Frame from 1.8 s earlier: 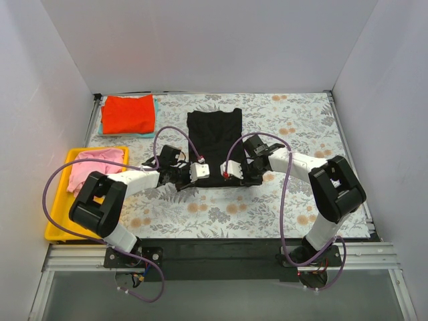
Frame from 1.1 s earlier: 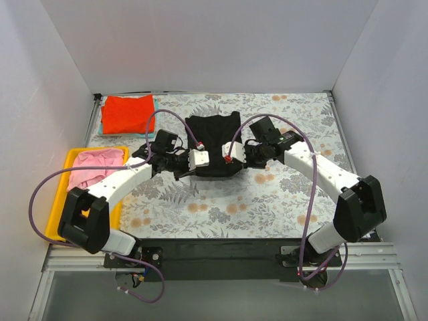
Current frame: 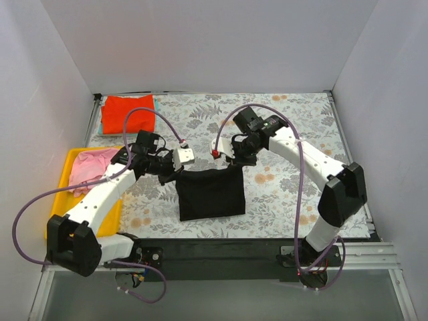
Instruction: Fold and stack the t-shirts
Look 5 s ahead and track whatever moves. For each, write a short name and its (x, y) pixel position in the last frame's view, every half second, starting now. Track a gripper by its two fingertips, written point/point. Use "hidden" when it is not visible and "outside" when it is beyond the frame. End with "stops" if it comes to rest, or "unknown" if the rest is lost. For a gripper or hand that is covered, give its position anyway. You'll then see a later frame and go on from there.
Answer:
black t-shirt: (211, 193) (210, 193) (210, 203) (211, 206) (211, 206) (211, 206) (211, 205) (211, 205) (211, 205) (210, 202) (213, 188)
robot's left gripper: (182, 177)/(182, 179) (182, 178)/(182, 179) (185, 190)/(185, 192) (185, 184)/(187, 190) (190, 176)/(193, 185) (191, 186)/(191, 187) (190, 180)/(191, 181) (190, 182)/(191, 183) (190, 182)/(191, 183) (190, 177)/(190, 178) (191, 169)/(191, 170)
robot's right gripper: (238, 167)/(238, 167) (235, 167)/(235, 167) (240, 183)/(240, 183) (241, 186)/(241, 180) (237, 172)/(238, 166) (238, 180)/(239, 179) (240, 179)/(241, 173) (238, 184)/(239, 177) (237, 179)/(237, 179) (240, 176)/(240, 176) (241, 166)/(241, 166)

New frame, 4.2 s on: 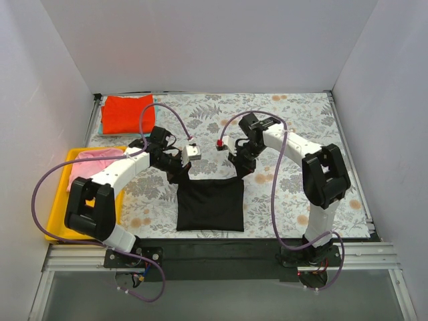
black t-shirt: (211, 205) (210, 200) (215, 178) (215, 174) (215, 173) (216, 174) (218, 175) (221, 175) stops
robot's left gripper: (190, 182)/(190, 183) (188, 179)/(188, 180) (193, 158)/(195, 160) (185, 135)/(196, 145) (204, 194)/(211, 186) (209, 196)/(216, 185) (199, 199)/(206, 187) (182, 164)/(192, 158) (161, 167)/(176, 156) (158, 169)/(171, 156) (160, 174)/(173, 160)
robot's right gripper: (238, 178)/(238, 178) (240, 176)/(240, 176) (243, 156)/(243, 156) (237, 149)/(245, 138) (218, 178)/(225, 182) (215, 186)/(222, 192) (229, 191)/(234, 197) (231, 166)/(239, 160) (201, 193)/(203, 186) (193, 200)/(195, 193) (195, 197)/(195, 197)

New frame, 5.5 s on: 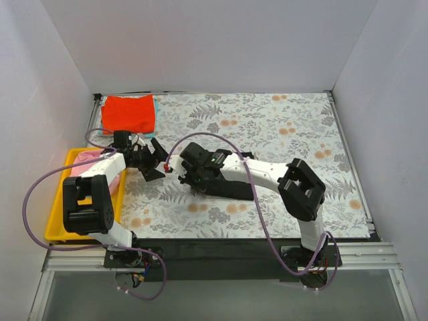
black t-shirt: (223, 175) (215, 178) (207, 169) (195, 152) (175, 124) (159, 112) (144, 99) (138, 104) (133, 110) (130, 112) (128, 112)
robot's left gripper: (165, 175)/(177, 161) (184, 180)/(195, 164) (193, 170)/(193, 169) (182, 136)/(184, 136) (159, 103)/(160, 103) (150, 96)/(151, 96) (140, 82)/(142, 82) (126, 89)/(128, 89) (119, 97)/(120, 98) (105, 100)/(113, 102) (77, 96)/(93, 95)
robot's right gripper: (194, 188)/(194, 188) (187, 179)/(187, 179) (185, 180)/(185, 180) (219, 156)/(228, 145) (230, 154)/(242, 142) (230, 155)/(243, 142) (230, 155)/(243, 142) (231, 156)/(243, 143) (231, 157)/(243, 144) (231, 158)/(243, 145) (235, 157)/(248, 145)

